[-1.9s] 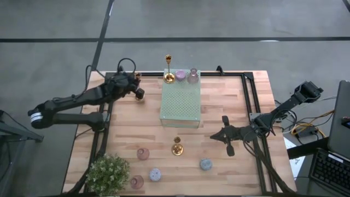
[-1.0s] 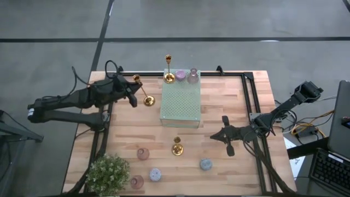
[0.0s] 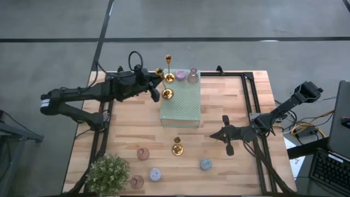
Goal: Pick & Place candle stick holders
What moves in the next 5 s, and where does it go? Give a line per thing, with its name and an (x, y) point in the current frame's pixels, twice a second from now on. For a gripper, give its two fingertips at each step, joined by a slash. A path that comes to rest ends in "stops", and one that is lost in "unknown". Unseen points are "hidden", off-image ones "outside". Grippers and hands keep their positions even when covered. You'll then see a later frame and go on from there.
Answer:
robot's left gripper: (163, 75)/(163, 76) (168, 75)/(168, 76) (167, 73)/(167, 74) (168, 73)/(168, 74) (168, 75)/(169, 76) (165, 76)/(169, 80) (161, 86)/(164, 92) (164, 105)/(165, 112) (164, 119)/(164, 127) (166, 136)/(165, 145) (174, 142)/(174, 150)

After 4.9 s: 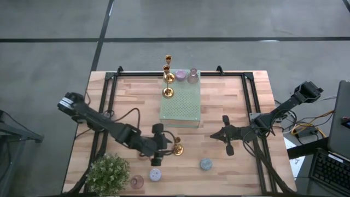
short gold candlestick holder: (177, 147) (177, 147) (177, 146) (177, 145) (174, 136) (168, 108) (166, 99) stops
robot's left gripper: (173, 142)/(172, 150) (179, 140)/(179, 148) (180, 139)/(181, 145) (181, 142)/(181, 143) (174, 129)/(174, 130) (166, 97)/(166, 98) (164, 87)/(165, 87) (164, 87)/(165, 87) (167, 88)/(167, 89) (167, 89)/(168, 90) (166, 93)/(168, 98)

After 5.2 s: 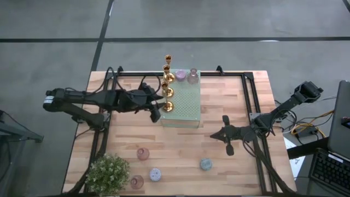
pink glass holder: (143, 154) (143, 154) (143, 154) (143, 154) (143, 154) (143, 154) (145, 154) (154, 154) (163, 154) (172, 151) (173, 150)
robot's left gripper: (163, 97)/(166, 102) (163, 107)/(165, 113) (164, 126)/(164, 133) (151, 142)/(152, 148) (139, 143)/(140, 148) (139, 147)/(141, 151) (143, 148)/(144, 152) (149, 146)/(150, 148) (163, 149)/(163, 152) (174, 145)/(175, 148) (175, 144)/(176, 146)

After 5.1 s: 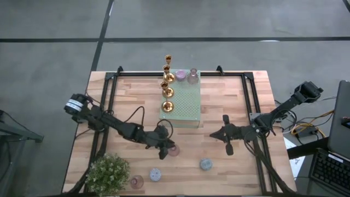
robot's left gripper: (175, 144)/(176, 146) (177, 142)/(178, 145) (164, 138)/(164, 139) (149, 132)/(149, 132) (143, 131)/(143, 131) stops
robot's right gripper: (210, 136)/(210, 136) (211, 144)/(211, 143) (212, 157)/(210, 151) (209, 167)/(206, 156) (209, 171)/(207, 159) (208, 172)/(206, 159) (206, 173)/(204, 160) (205, 172)/(203, 160) (205, 171)/(202, 159) (205, 170)/(203, 159) (204, 166)/(202, 155)

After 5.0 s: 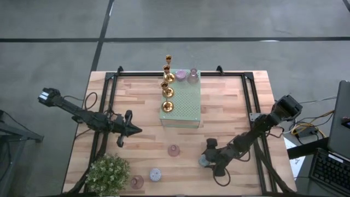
blue patterned candle tin: (205, 160) (199, 139) (192, 111) (185, 95) (183, 90) (182, 87) (181, 88) stops
robot's right gripper: (204, 166)/(202, 155) (199, 146)/(198, 134) (190, 113)/(192, 102) (183, 100)/(184, 91) (179, 94)/(182, 84) (179, 93)/(182, 84) (179, 92)/(183, 84) (177, 93)/(182, 85) (176, 93)/(181, 84) (176, 94)/(181, 85) (178, 95)/(183, 85)

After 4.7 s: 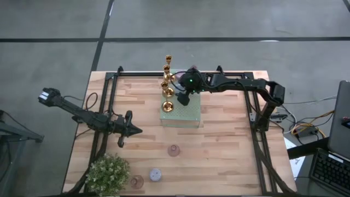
pink glass holder: (173, 150) (173, 150) (173, 150) (173, 150) (173, 150) (173, 150) (174, 150) (176, 150) (181, 142) (186, 133) (192, 109)
robot's right gripper: (176, 94)/(181, 84) (180, 97)/(185, 86) (181, 116)/(183, 103) (182, 145)/(178, 130) (179, 157)/(174, 143) (176, 157)/(172, 147) (175, 154)/(173, 148) (177, 150)/(177, 149) (178, 150)/(178, 150) (189, 130)/(189, 130) (196, 101)/(196, 101)

